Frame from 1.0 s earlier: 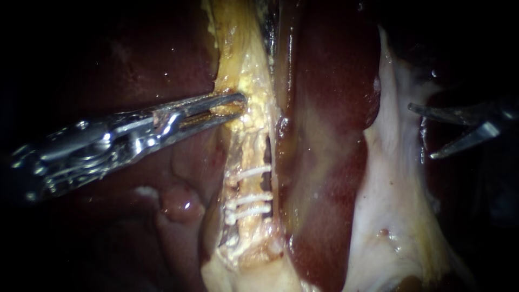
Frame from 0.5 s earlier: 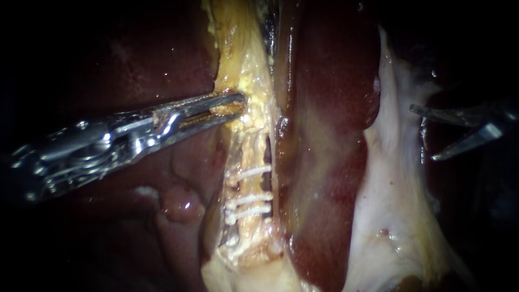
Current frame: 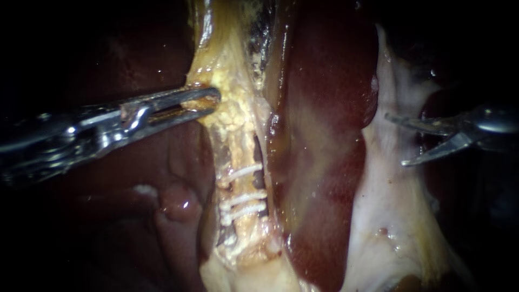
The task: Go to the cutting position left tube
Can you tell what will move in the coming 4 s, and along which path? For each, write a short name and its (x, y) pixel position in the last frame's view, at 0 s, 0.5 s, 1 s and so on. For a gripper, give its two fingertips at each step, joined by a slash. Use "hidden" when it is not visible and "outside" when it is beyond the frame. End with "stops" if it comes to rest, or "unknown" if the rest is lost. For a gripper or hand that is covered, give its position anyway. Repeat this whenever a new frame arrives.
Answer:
yellowish gallbladder with clipped duct: (234, 124) (225, 122) stops
left gripper: (218, 92)/(215, 110) (199, 85)/(195, 105) (195, 86)/(192, 105) (196, 87)/(193, 107) (197, 88)/(193, 108) (196, 86)/(192, 106) (195, 85)/(192, 105) stops
right gripper: (385, 116)/(403, 164) (315, 157)/(331, 198) (252, 183)/(265, 218) (245, 177)/(251, 210) (242, 179)/(242, 210) (236, 185)/(230, 216) (220, 189)/(215, 219) (201, 190)/(202, 219) (183, 192)/(189, 219)

